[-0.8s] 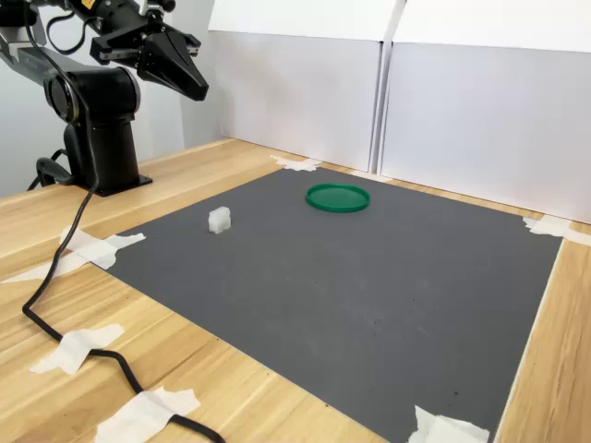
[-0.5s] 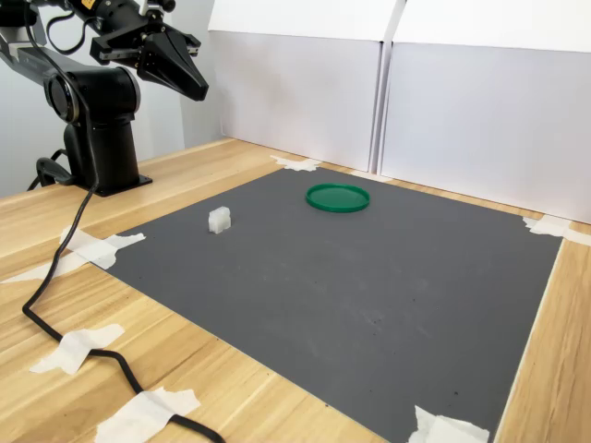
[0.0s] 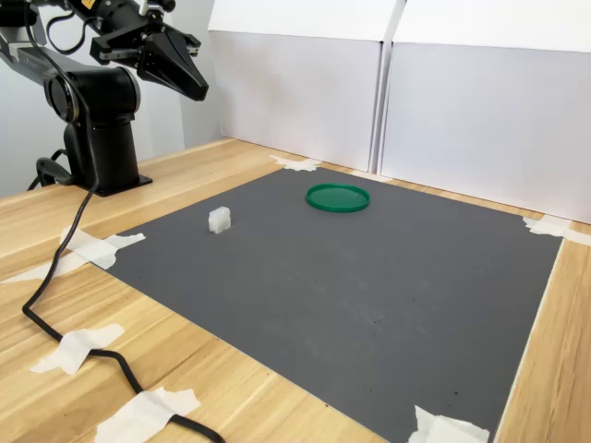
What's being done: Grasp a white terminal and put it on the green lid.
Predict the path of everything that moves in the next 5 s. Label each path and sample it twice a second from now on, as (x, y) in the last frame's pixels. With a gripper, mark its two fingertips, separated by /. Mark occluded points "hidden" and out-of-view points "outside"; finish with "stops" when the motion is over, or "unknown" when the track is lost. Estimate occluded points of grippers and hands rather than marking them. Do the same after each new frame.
white terminal block: (220, 220) (220, 220) (220, 220) (220, 220) (220, 220) (220, 220) (220, 220) (220, 220) (220, 220) (229, 207) (274, 148)
gripper: (202, 96)/(202, 96) (207, 127)/(207, 127) (223, 106)/(223, 106) (206, 130)/(191, 136) (232, 120)/(204, 138) (232, 121)/(205, 136) (220, 166)/(199, 185) (223, 193)/(203, 218) (224, 207)/(206, 232) (219, 214)/(211, 225) (283, 127)/(283, 134)

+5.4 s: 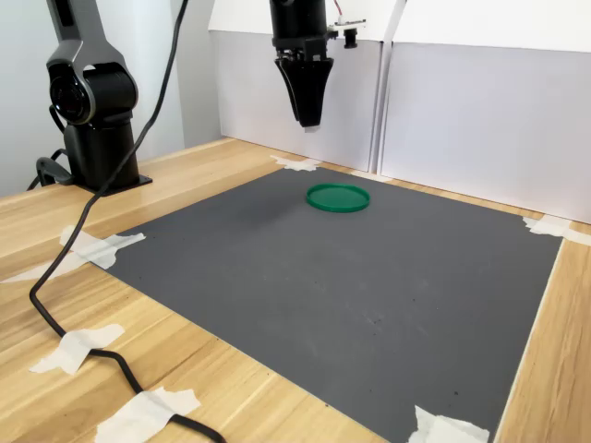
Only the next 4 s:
white terminal block: (311, 121) (318, 159) (317, 174) (317, 189) (317, 197) stops
gripper: (307, 123)/(312, 129) (314, 157)/(321, 165) (324, 174)/(333, 182) (320, 164)/(337, 180) (317, 111)/(330, 118) (305, 60)/(305, 60) (239, 9)/(239, 9) (200, 73)/(200, 73) (192, 120)/(192, 120)

